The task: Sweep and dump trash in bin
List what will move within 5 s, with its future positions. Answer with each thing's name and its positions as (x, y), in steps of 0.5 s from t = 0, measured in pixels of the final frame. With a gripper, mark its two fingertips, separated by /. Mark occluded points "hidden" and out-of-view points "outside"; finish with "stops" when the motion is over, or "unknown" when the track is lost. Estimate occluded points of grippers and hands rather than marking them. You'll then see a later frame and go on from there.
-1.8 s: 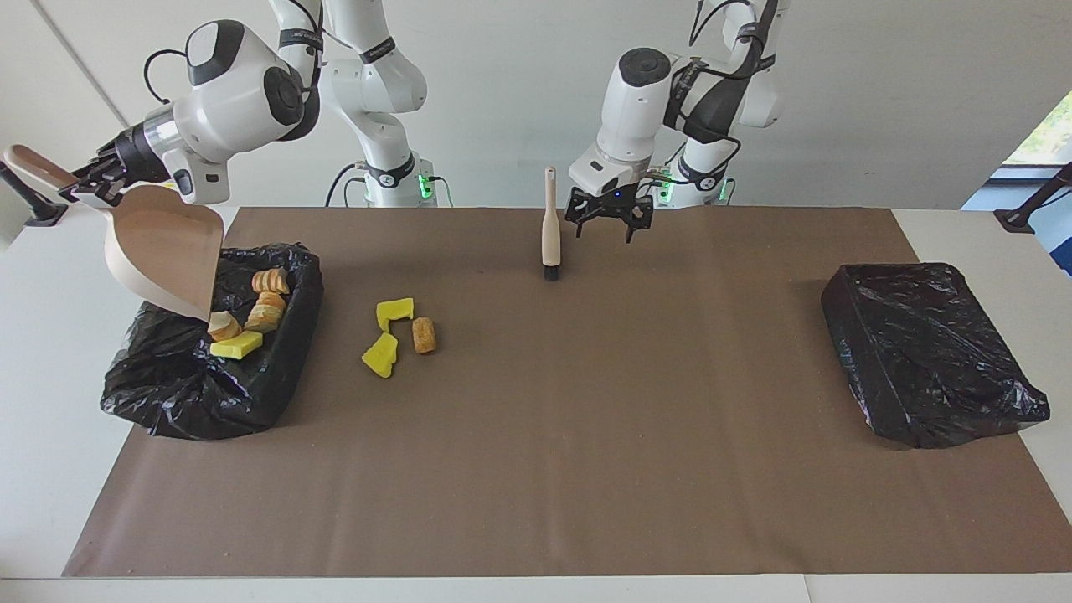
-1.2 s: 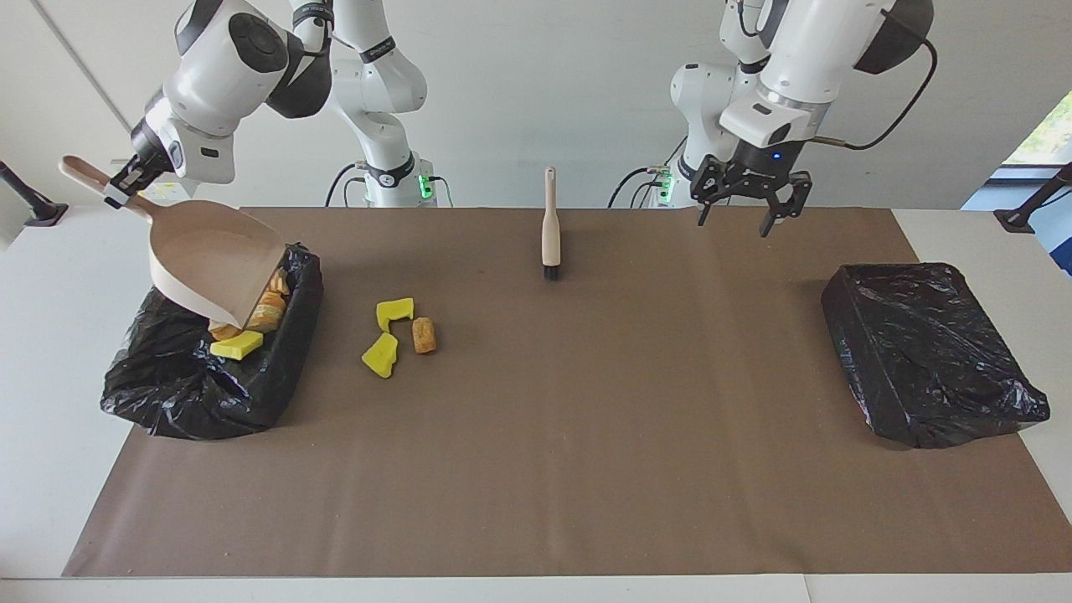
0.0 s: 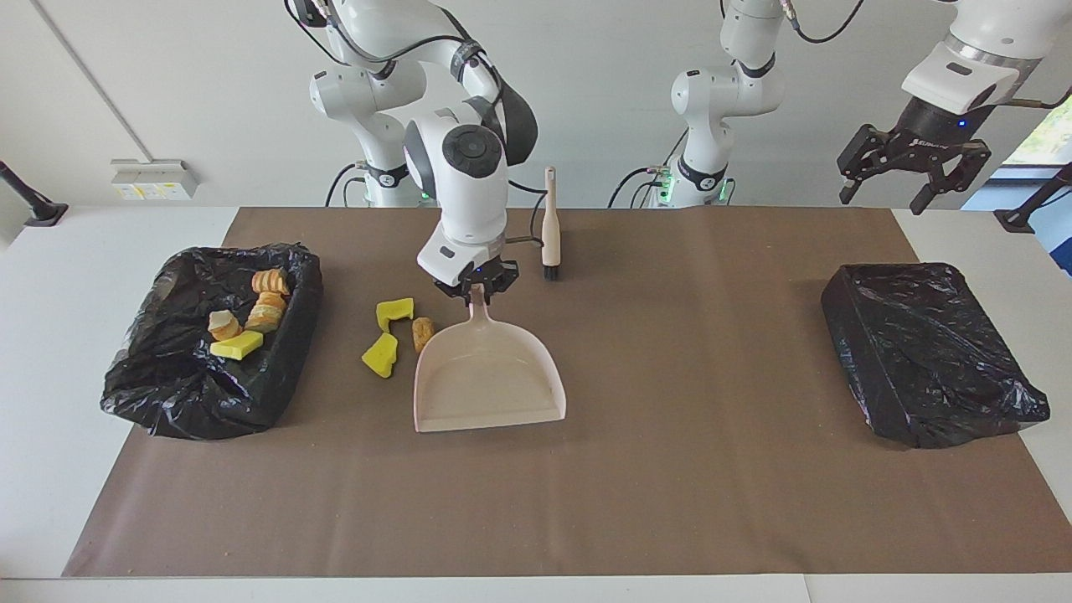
pink dustpan: (487, 370) (550, 385) (556, 387) (558, 386) (558, 385) (558, 385) (558, 385) (558, 385) (558, 385) (549, 390) (542, 394)
wooden-handled brush: (551, 228) hidden hidden hidden (551, 228) (551, 228) (551, 228) (551, 228) (511, 226) (431, 259) (378, 300)
robot's left gripper: (848, 201)/(913, 210) (841, 198)/(906, 207) (834, 190)/(897, 199) (834, 190)/(897, 199) (826, 190)/(889, 200) (720, 221)/(780, 238) (611, 288)/(660, 306) (548, 316)/(592, 330) (542, 314)/(584, 324) (549, 316)/(570, 321) (566, 327)/(581, 331)
robot's right gripper: (469, 303)/(486, 301) (549, 320)/(565, 320) (556, 318)/(573, 319) (549, 305)/(573, 306) (526, 228)/(572, 225) (537, 195)/(576, 190) (531, 195)/(568, 192) (541, 195)/(554, 193) (505, 183)/(516, 182) (423, 213)/(435, 213) (359, 255)/(372, 255)

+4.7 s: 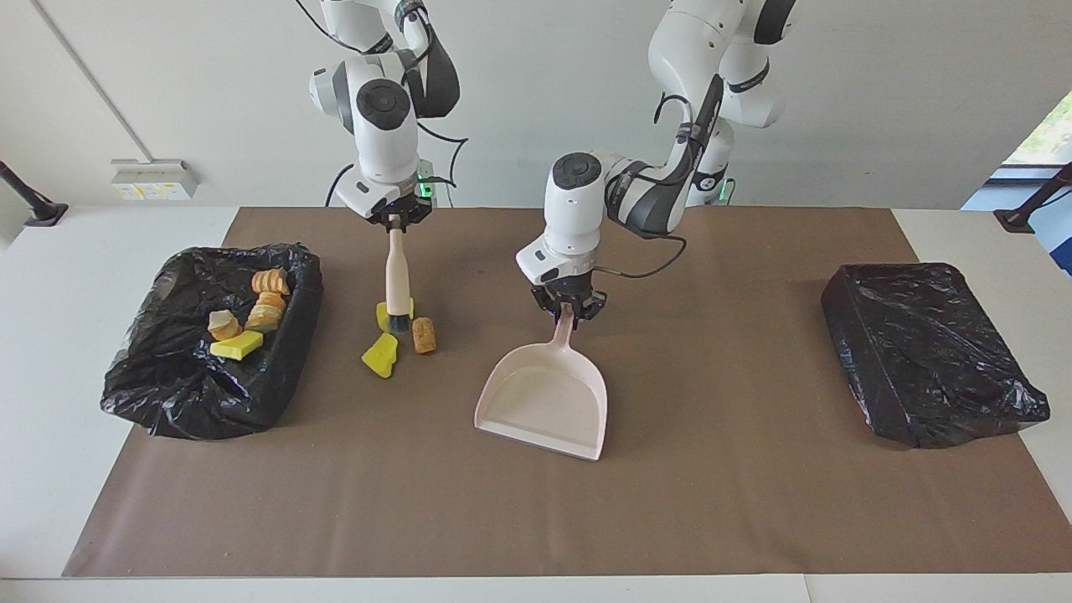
pink dustpan: (544, 394) (541, 394) (565, 369) (562, 346) (560, 334) stops
wooden-handled brush: (397, 276) (368, 313) (386, 320) (429, 307) (426, 300) (461, 299) (506, 291) (526, 276) (499, 261) (453, 249) (420, 244)
notched yellow sponge piece: (394, 312) (394, 312) (407, 305) (449, 288) (454, 286) (448, 280) stops
yellow sponge wedge: (380, 353) (382, 353) (401, 347) (448, 335) (449, 332) (477, 327) (526, 319) (551, 317) stops
small brown bread loaf: (424, 335) (424, 335) (424, 335) (469, 326) (476, 323) (496, 321) (545, 321) (578, 322) stops
robot's left gripper: (559, 323)/(574, 326) (574, 326)/(588, 333) (627, 321)/(636, 332) (631, 312)/(637, 325) stops
robot's right gripper: (391, 230)/(404, 229) (354, 264)/(367, 264) (375, 268)/(388, 267) (423, 256)/(435, 254) (420, 249)/(432, 248) (446, 251)/(457, 250) (492, 247)/(503, 245) (524, 228)/(535, 226) (489, 205)/(500, 202) (443, 196)/(455, 196) (420, 196)/(431, 199)

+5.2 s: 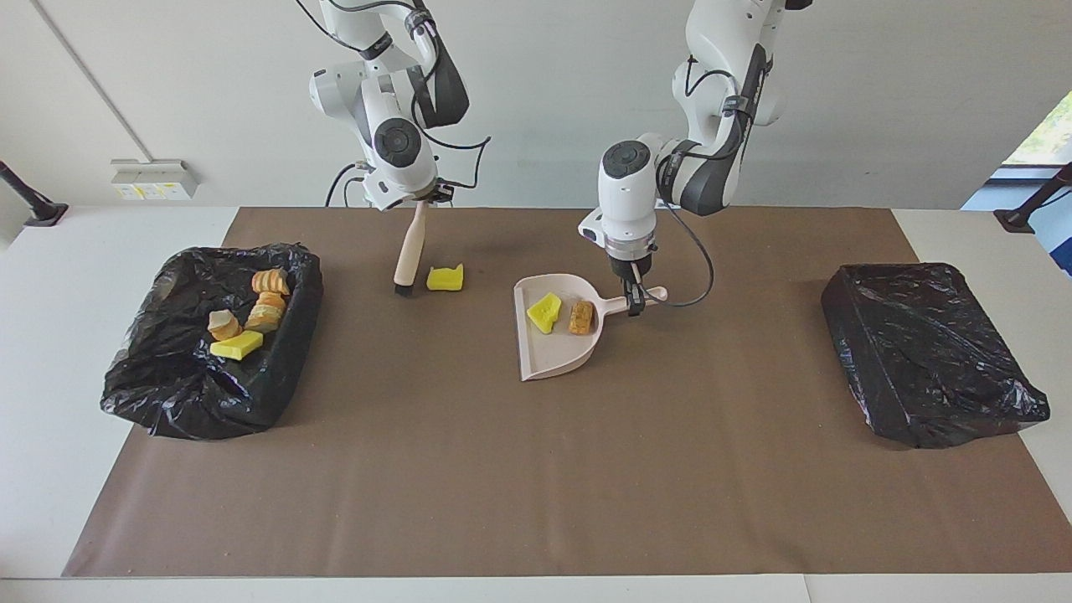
pink dustpan: (565, 323) (563, 305) (565, 302) (566, 301) (566, 301) (566, 301) (567, 304) (569, 306) stops
wooden-handled brush: (410, 245) (433, 259) (465, 267) (460, 268) (460, 260) (496, 256) (527, 257) (519, 251) (507, 248) (498, 245) (484, 246)
notched yellow sponge piece: (446, 278) (458, 280) (491, 282) (502, 284) (501, 285) (523, 283) (550, 281) (546, 280) stops
yellow sponge wedge: (544, 312) (545, 295) (547, 292) (548, 291) (548, 291) (555, 291) (563, 294) stops
robot's right gripper: (422, 198)/(433, 200) (434, 216)/(445, 217) (458, 227)/(469, 226) (456, 217)/(468, 216) (434, 212)/(445, 210) (495, 217)/(505, 216) (523, 215)/(534, 213) (504, 210)/(515, 208) (488, 207)/(499, 205) stops

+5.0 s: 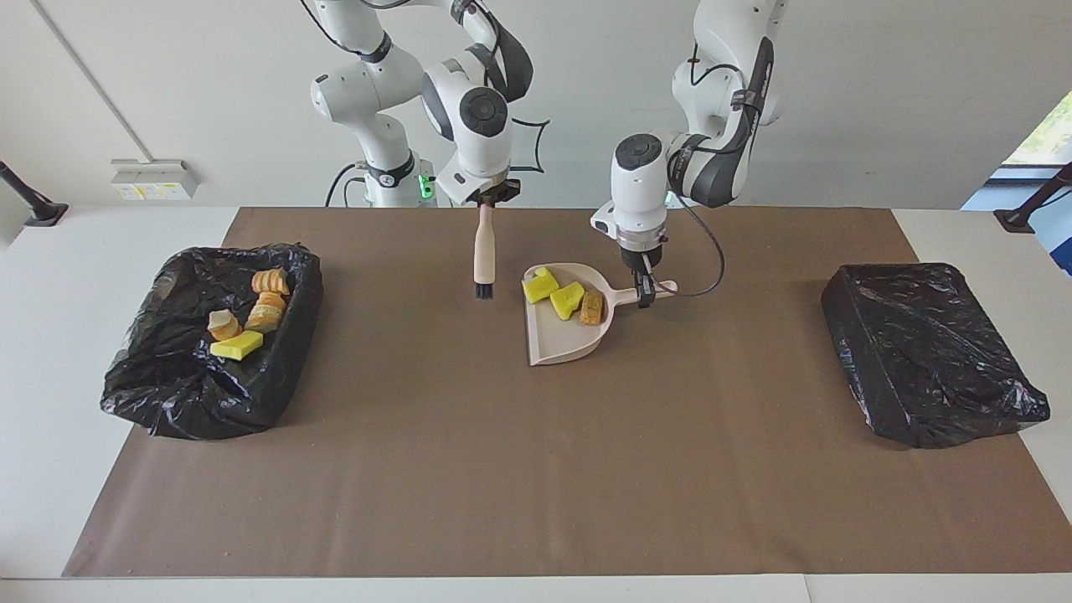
pink dustpan: (574, 312) (578, 313) (612, 326) (703, 324) (837, 307) (945, 299) (992, 315) (1023, 318) (1030, 318) (1049, 312) (1009, 323)
wooden-handled brush: (484, 246) (486, 246) (491, 248) (501, 254) (507, 259) stops
notched yellow sponge piece: (539, 285) (542, 288) (577, 298) (666, 295) (791, 281) (885, 278) (921, 297) (900, 301) (891, 298) stops
yellow sponge wedge: (566, 300) (569, 301) (604, 313) (694, 310) (823, 292) (925, 284) (960, 300) (937, 303) (926, 307) stops
small brown bread loaf: (591, 307) (594, 310) (630, 323) (721, 323) (859, 300) (966, 288) (998, 302) (967, 305) (943, 325) (914, 354) (900, 350)
robot's left gripper: (641, 295)/(643, 306) (644, 297)/(647, 308) (684, 311)/(688, 323) (784, 316)/(787, 328) (932, 278)/(944, 291) (1030, 252)/(1048, 263) outside outside outside outside outside
robot's right gripper: (481, 204)/(493, 204) (484, 204)/(496, 204) (489, 208)/(500, 208) (500, 214)/(511, 214) (501, 222)/(519, 222) (489, 232)/(530, 232) (432, 257)/(481, 256) (352, 228)/(409, 229) (285, 205)/(344, 207) (237, 204)/(294, 210) (236, 204)/(292, 210)

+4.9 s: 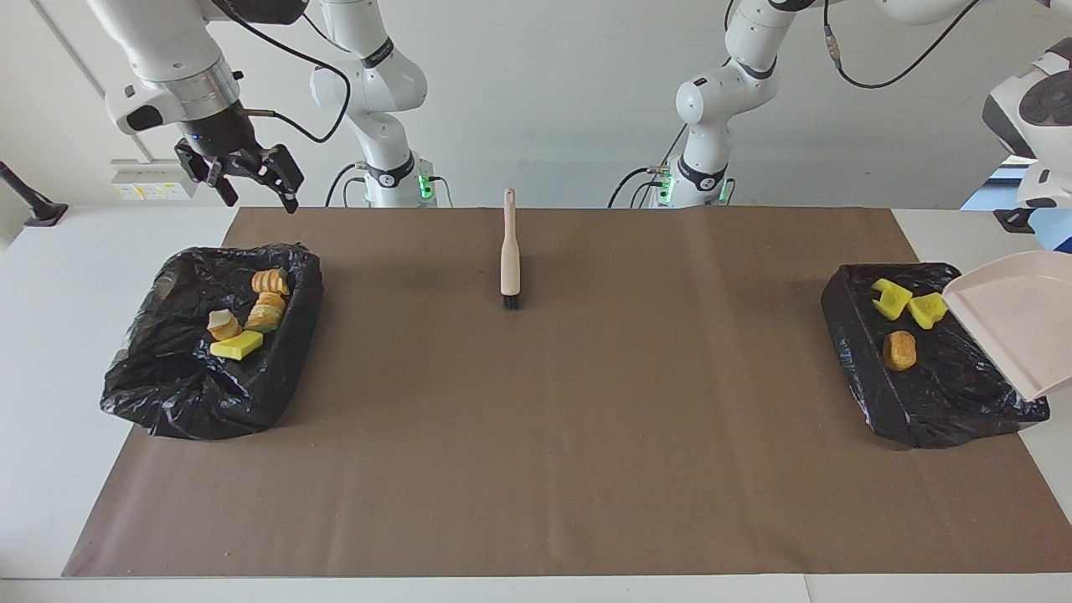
pink dustpan: (1030, 318) (912, 345) (793, 371) (680, 388) (606, 399) (567, 418) (535, 418) (524, 412) stops
robot's left gripper: outside (1016, 281)/(1033, 294) (834, 305)/(852, 315) (672, 308)/(690, 312) (591, 327)/(608, 328) (558, 342)/(574, 343) (521, 345)/(537, 345) (514, 343)/(539, 342) (529, 346)/(577, 344) (676, 289)/(733, 294) (803, 210)/(869, 218)

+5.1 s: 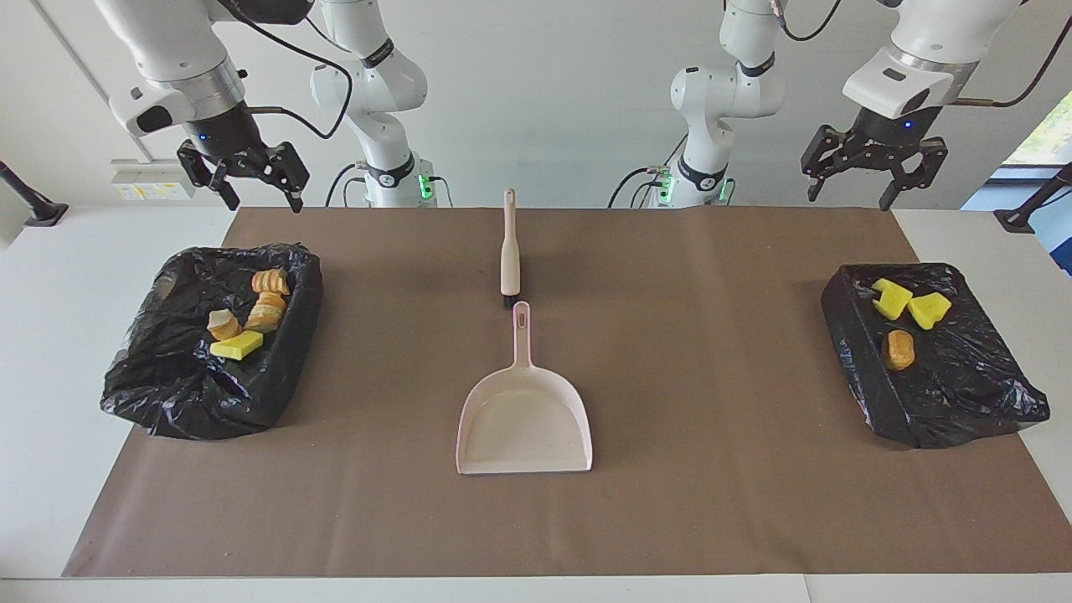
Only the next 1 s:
robot's left gripper: (815, 197)/(882, 205) (833, 181)/(899, 189) (837, 177)/(903, 184)

